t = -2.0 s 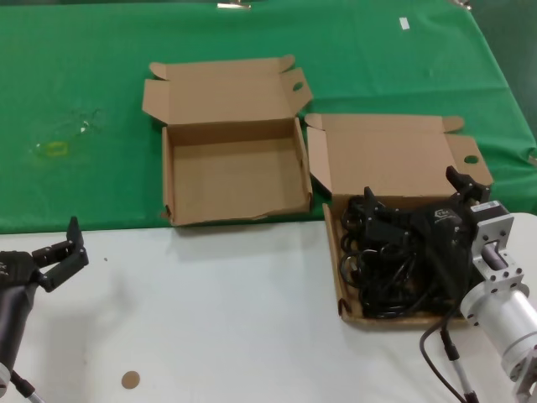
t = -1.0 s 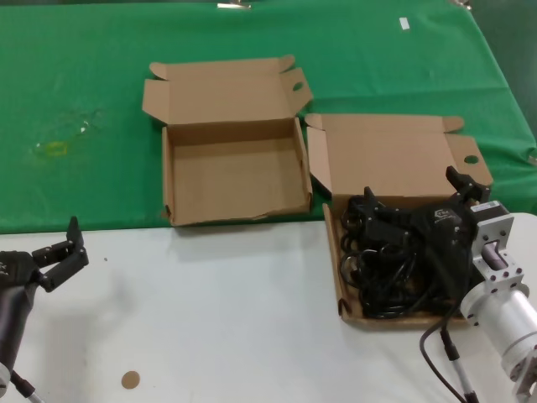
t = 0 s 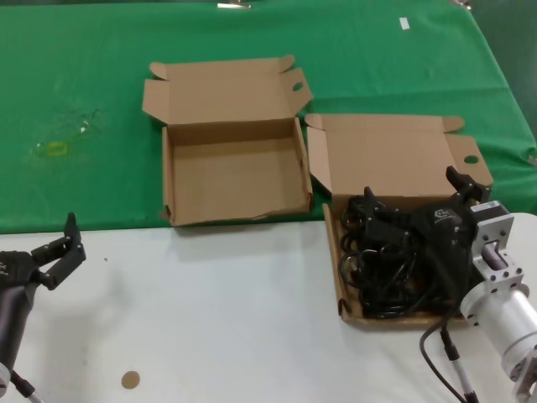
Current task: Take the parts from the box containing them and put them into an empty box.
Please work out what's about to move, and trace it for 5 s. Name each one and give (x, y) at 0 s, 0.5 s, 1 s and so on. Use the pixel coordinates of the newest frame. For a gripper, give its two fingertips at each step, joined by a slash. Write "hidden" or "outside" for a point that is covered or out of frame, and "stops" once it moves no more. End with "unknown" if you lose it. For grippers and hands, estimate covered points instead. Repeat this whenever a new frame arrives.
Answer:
black bundled power cord: (403, 256) (403, 256) (403, 256) (403, 256) (403, 256) (403, 256) (403, 255) (404, 254) (405, 252) (402, 242) (394, 218)
robot's left gripper: outside/(73, 217) outside/(63, 212) (15, 211)/(48, 209) (26, 209)/(38, 208) stops
robot's right gripper: (371, 193)/(449, 173) (372, 188)/(451, 165) (370, 191)/(441, 144) (397, 238)/(435, 161) (440, 273)/(445, 188) (441, 280)/(433, 198) (436, 281)/(425, 212) (430, 274)/(422, 225) (423, 261)/(420, 242) (425, 255)/(422, 241) (411, 221)/(409, 207)

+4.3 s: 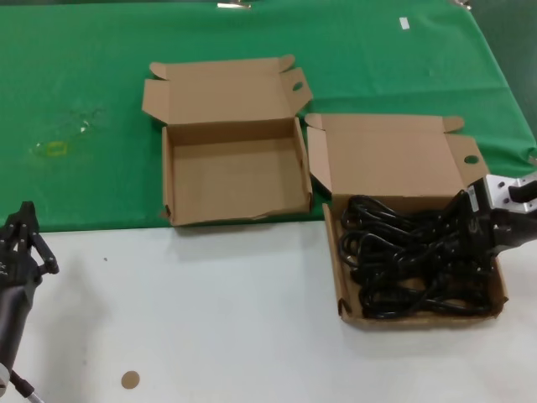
black bundled power cord: (405, 251) (397, 228) (344, 187) (267, 145) (225, 139) (231, 152) (228, 170) stops
robot's left gripper: (29, 208)/(35, 208) (29, 208)/(35, 208) (29, 208)/(35, 208) (29, 208)/(35, 208) (29, 208)/(35, 208) (29, 208)/(35, 208) (29, 208)/(35, 208) (29, 209)/(36, 208) (23, 209)/(41, 208) (9, 213)/(53, 210) outside/(69, 215)
robot's right gripper: (425, 259)/(422, 244) (423, 241)/(421, 228) (368, 186)/(366, 173) (274, 149)/(273, 136) (235, 147)/(235, 134) (244, 147)/(244, 132) (243, 154)/(242, 125) (244, 160)/(243, 106) (229, 177)/(241, 105) (227, 181)/(260, 112) (252, 181)/(305, 124)

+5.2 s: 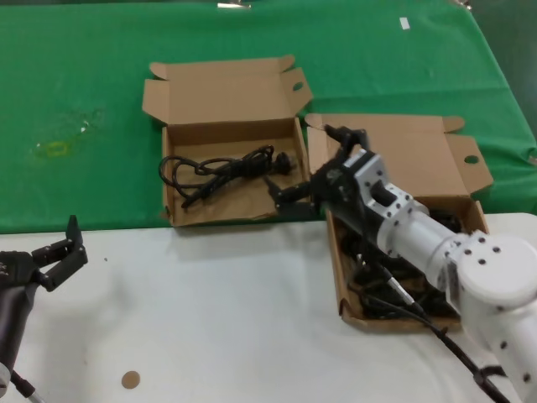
robot's right gripper: (270, 181)/(328, 131) (327, 185)/(399, 152) (375, 191)/(454, 170) stops

